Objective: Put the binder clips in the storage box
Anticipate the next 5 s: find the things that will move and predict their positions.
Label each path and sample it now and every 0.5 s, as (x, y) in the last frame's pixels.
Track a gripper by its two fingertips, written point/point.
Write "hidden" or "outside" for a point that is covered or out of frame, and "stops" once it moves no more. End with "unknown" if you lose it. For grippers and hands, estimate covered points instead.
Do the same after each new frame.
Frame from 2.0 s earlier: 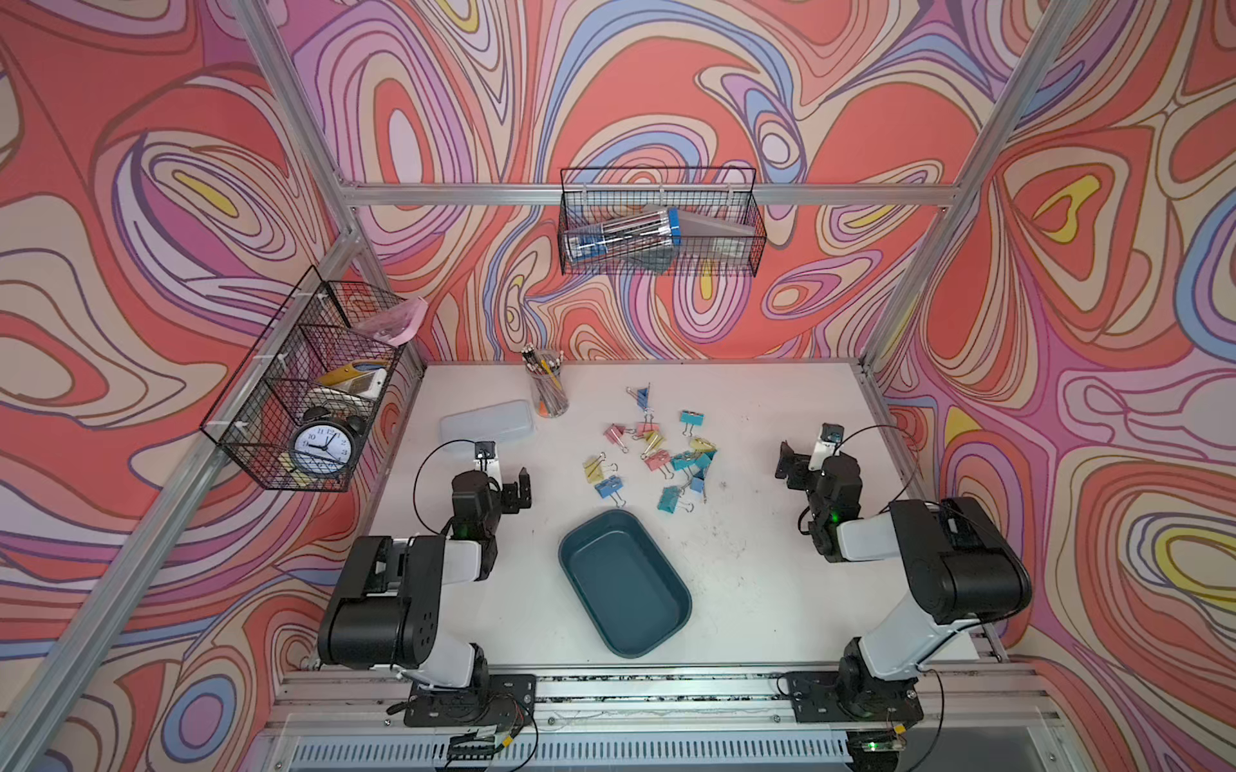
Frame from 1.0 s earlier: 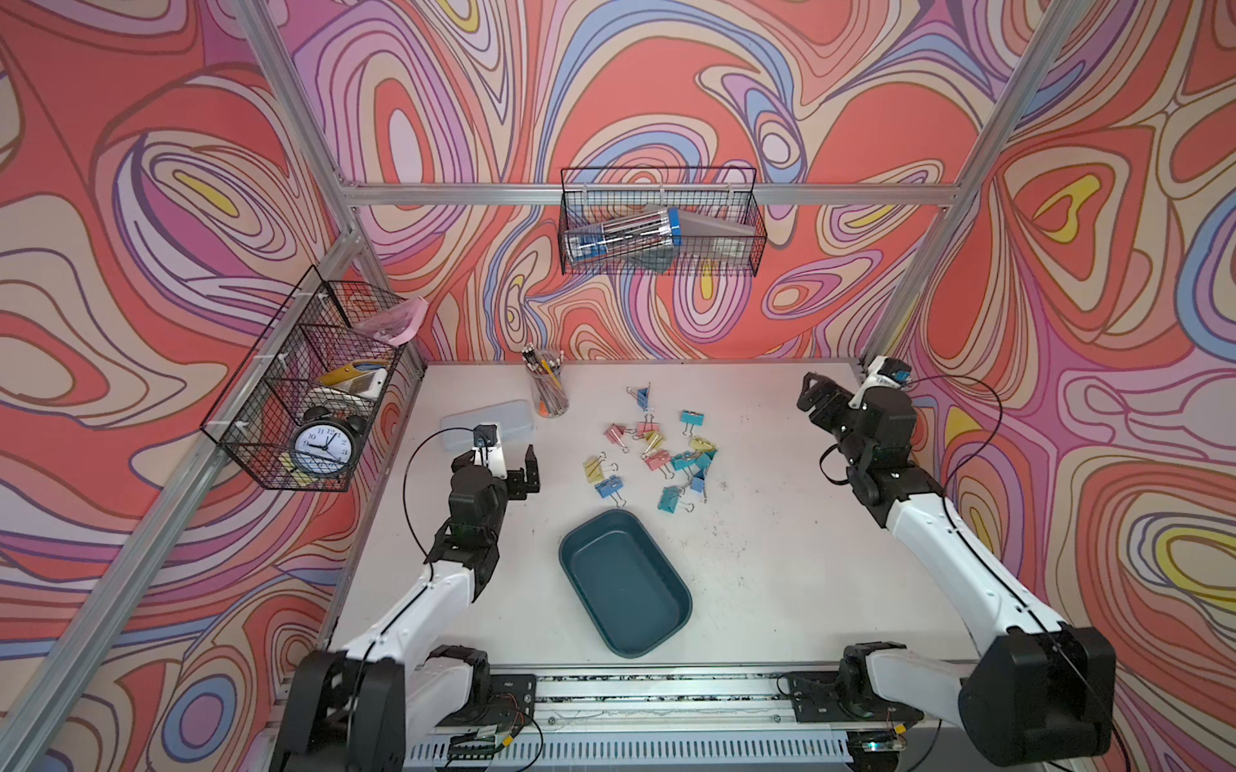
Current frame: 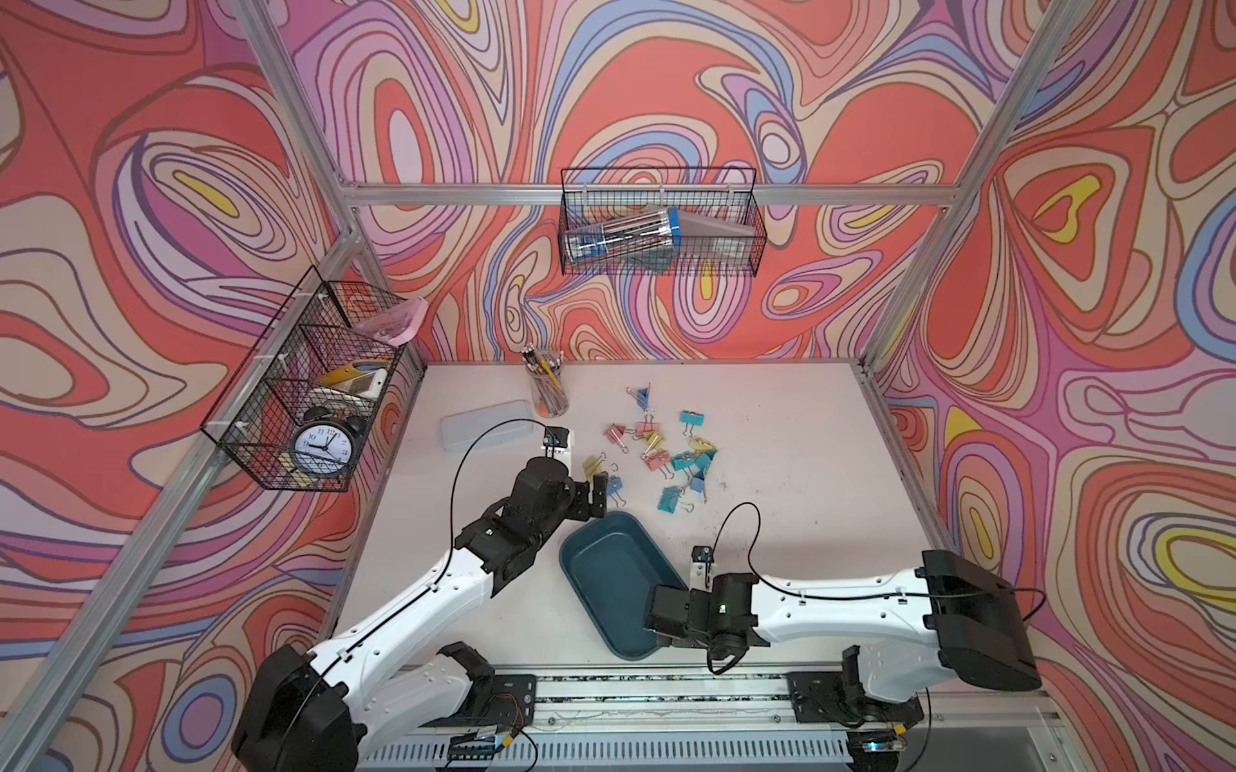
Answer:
dark teal storage box: (624, 585) (643, 581) (650, 574) (656, 570) (659, 575) (661, 584) stops
robot's right gripper: (667, 623)/(721, 625) (709, 591)/(751, 597) (714, 562)/(763, 571) (706, 585)/(743, 599) (722, 595)/(730, 597) (724, 598)/(731, 598) (685, 509)/(713, 514) (649, 492)/(679, 499) (665, 471)/(699, 484) (672, 485)/(687, 491) (675, 490)/(683, 493)

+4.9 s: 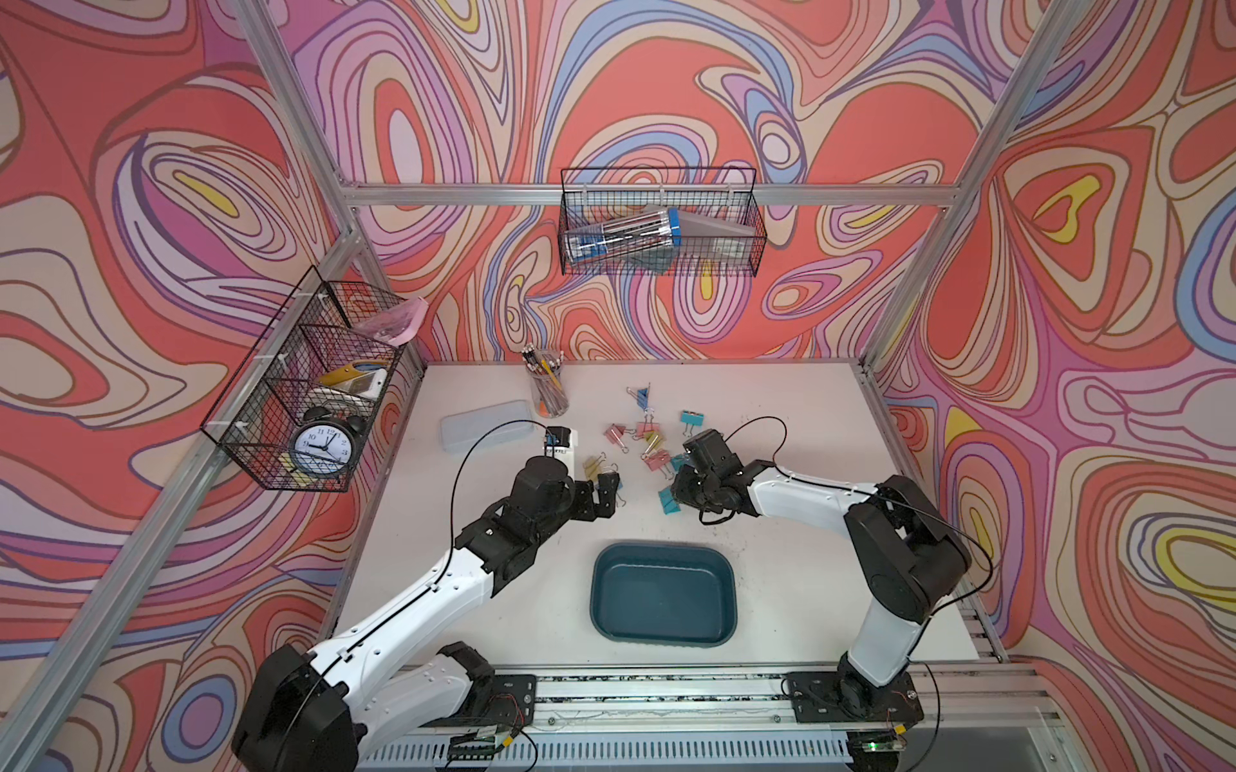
teal binder clip: (670, 500) (674, 498) (673, 500) (653, 543) (626, 602) (621, 590) stops
robot's left gripper: (571, 474)/(618, 477) (571, 474)/(618, 477) (571, 474)/(618, 477) (567, 479)/(614, 483) (564, 486)/(610, 490) (563, 493)/(609, 498) (564, 493)/(610, 499) (564, 493)/(610, 498) (545, 485)/(593, 485) stops
robot's right gripper: (673, 489)/(685, 493) (675, 486)/(677, 487) (684, 471)/(685, 472) (662, 544)/(663, 545) (626, 593)/(627, 593) (627, 575)/(628, 576) (619, 572)/(620, 573) (621, 523)/(634, 530) (607, 469)/(632, 488) (612, 480)/(622, 490) (620, 486)/(621, 486)

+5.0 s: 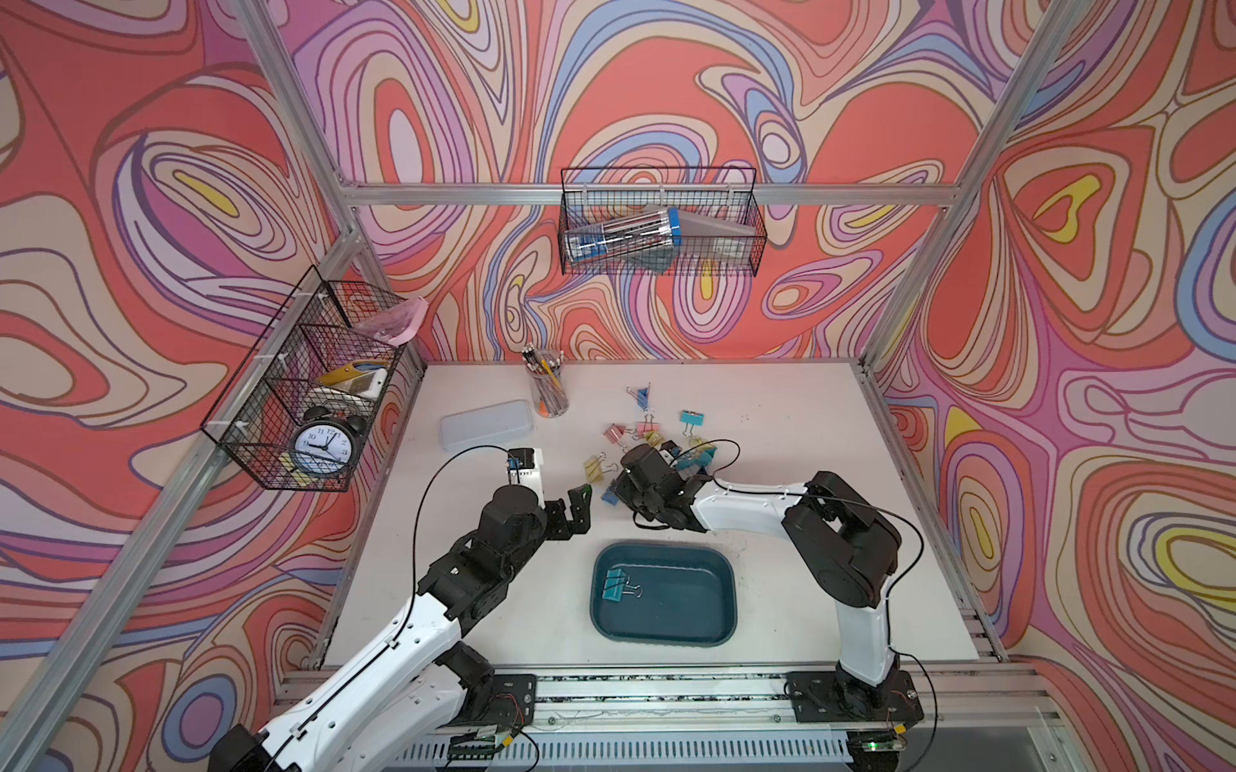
blue binder clip: (612, 492) (638, 503) (646, 567) (648, 601) (648, 601) (649, 600) (649, 600) (649, 600) (649, 600) hidden hidden
robot's left gripper: (541, 490)/(589, 488) (541, 491)/(589, 488) (541, 490)/(590, 488) (565, 475)/(593, 474) (600, 448)/(617, 450) (597, 457)/(610, 460) (603, 458)/(604, 458) (609, 462)/(612, 462) (601, 593)/(604, 594) (617, 599)/(620, 600) (609, 601)/(612, 601)
robot's right gripper: (619, 486)/(620, 486) (645, 490)/(646, 491) (668, 587)/(670, 587) (645, 587)/(659, 594) (676, 533)/(715, 548) (684, 539)/(726, 553) (685, 541)/(726, 555) (695, 515)/(736, 540) (702, 516)/(740, 543) (696, 519)/(734, 546) (691, 524)/(730, 549)

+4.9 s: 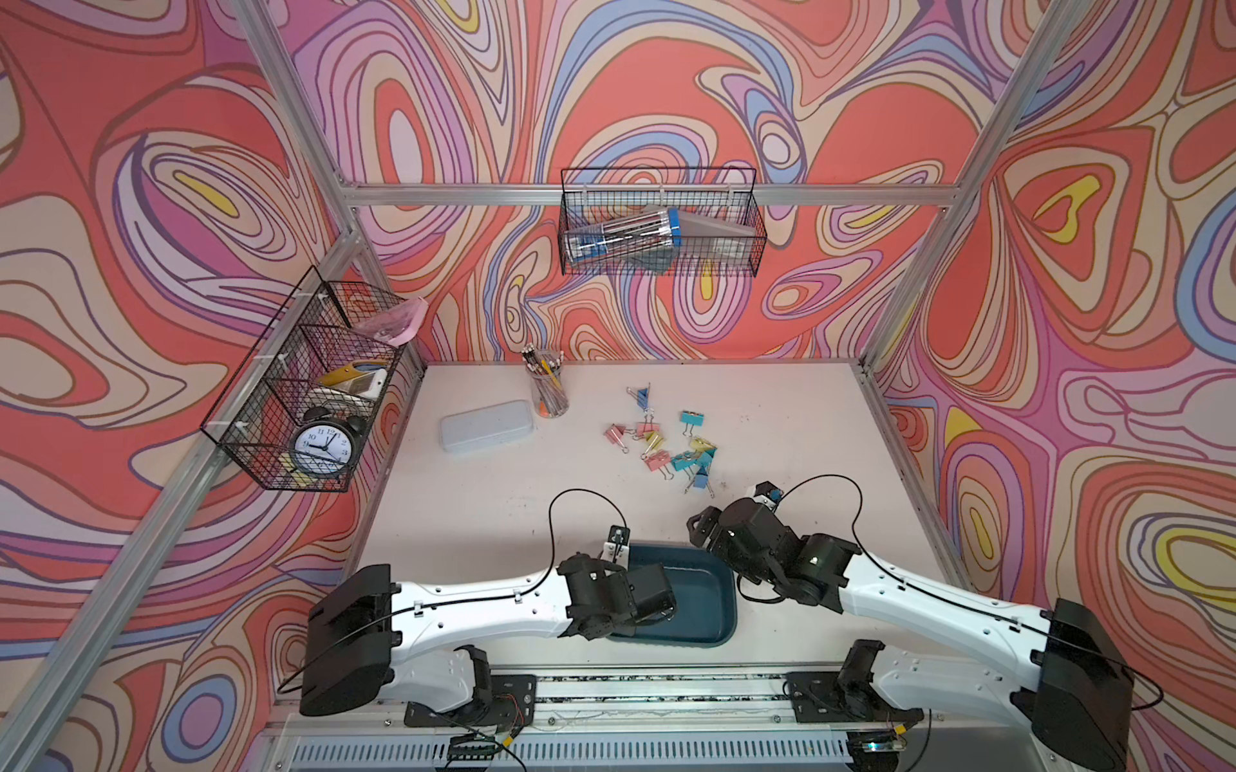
pink binder clip: (659, 461) (659, 461) (659, 461) (658, 462) (656, 460) (652, 453) (645, 553) (638, 601) (635, 621) stops
robot's left gripper: (608, 600)/(611, 601) (607, 594)/(624, 598) (590, 547)/(616, 550) (563, 556)/(614, 562) (566, 556)/(621, 565) (557, 544)/(612, 551) (551, 536)/(604, 540) (552, 535)/(605, 538) (559, 512)/(604, 510) (615, 453)/(645, 452) (621, 447)/(638, 446)
robot's right gripper: (691, 523)/(731, 549) (679, 486)/(723, 503) (660, 463)/(690, 477) (655, 457)/(672, 471) (660, 460)/(661, 461) (659, 442)/(660, 443) (655, 561)/(656, 561) (646, 616)/(648, 616) (644, 609)/(659, 611) (680, 528)/(709, 533) (684, 533)/(731, 542)

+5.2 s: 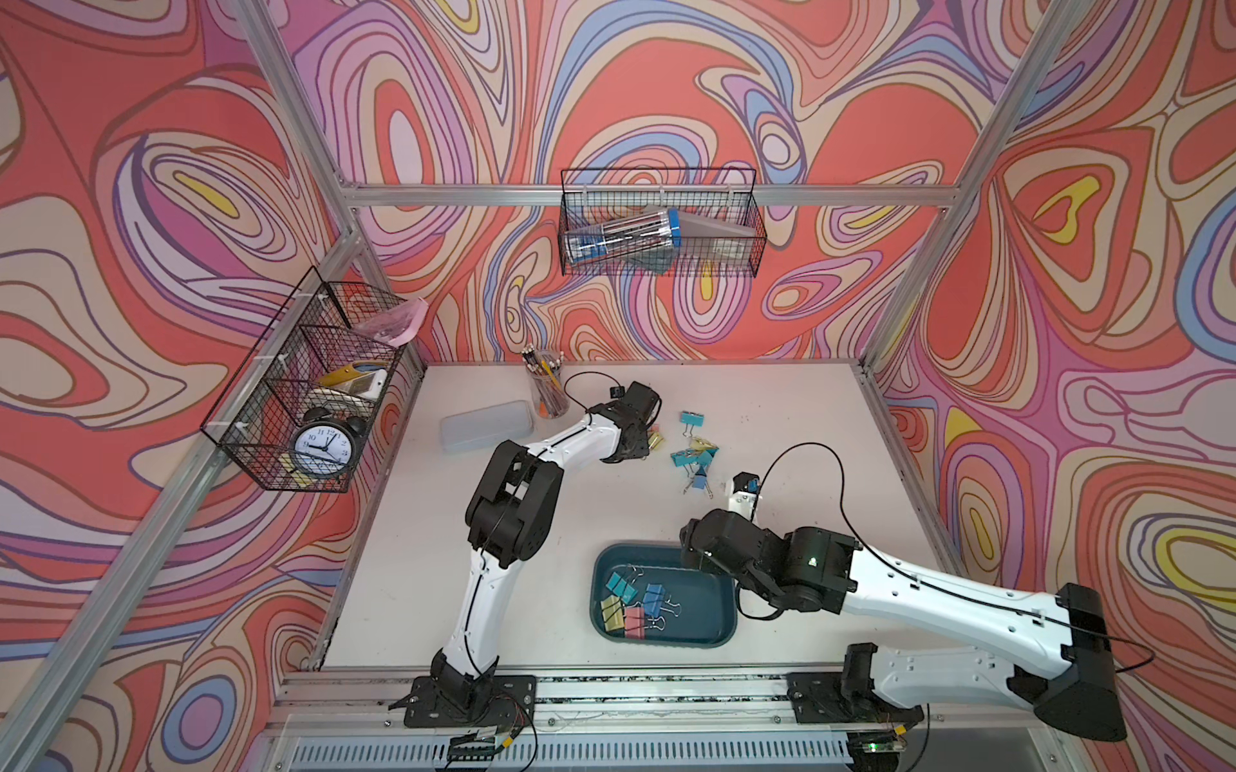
robot's left gripper: (617, 448)/(633, 446) (618, 453)/(624, 452) (609, 448)/(611, 448) (633, 501)/(635, 501) (642, 614)/(645, 614) (650, 614)/(652, 614) (634, 590)/(655, 588) (598, 535)/(634, 539) (572, 538)/(624, 546) (574, 538)/(626, 546) (569, 527)/(622, 539)
robot's right gripper: (684, 533)/(731, 542) (686, 536)/(733, 545) (696, 526)/(740, 539) (705, 512)/(748, 532) (697, 519)/(739, 539) (698, 520)/(740, 541) (702, 509)/(747, 525) (694, 485)/(722, 485) (702, 493)/(712, 491) (702, 484)/(704, 484) (697, 511)/(698, 511)

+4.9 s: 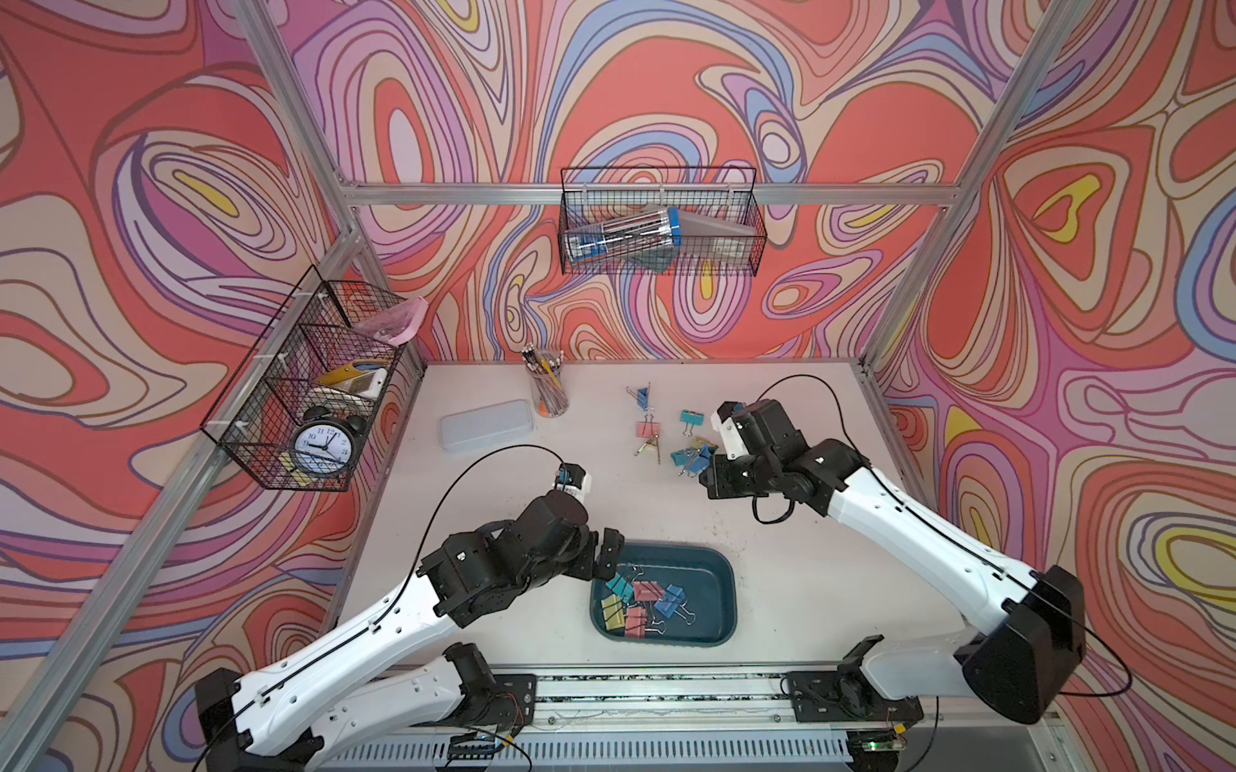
blue binder clip: (697, 465) (670, 549) (659, 572) (662, 576) (666, 580) (666, 581) (666, 581) (666, 581) (666, 581) (666, 581) hidden
yellow binder clip: (651, 444) (651, 444) (651, 444) (651, 444) hidden hidden hidden hidden (675, 467) (654, 559) (647, 581)
robot's left gripper: (570, 529)/(622, 541) (573, 529)/(624, 542) (580, 524)/(631, 534) (583, 522)/(634, 532) (582, 514)/(634, 525) (581, 510)/(633, 521) (583, 509)/(634, 521) (583, 508)/(635, 521) (586, 501)/(637, 513) stops
robot's right gripper: (701, 480)/(703, 480) (678, 590)/(679, 590) (654, 591)/(656, 592) (663, 576)/(676, 580) (652, 462)/(668, 463) (653, 468)/(667, 467) (656, 462)/(661, 462) (664, 448)/(665, 448) (681, 499)/(683, 499) (656, 589)/(657, 590) (651, 607)/(656, 607)

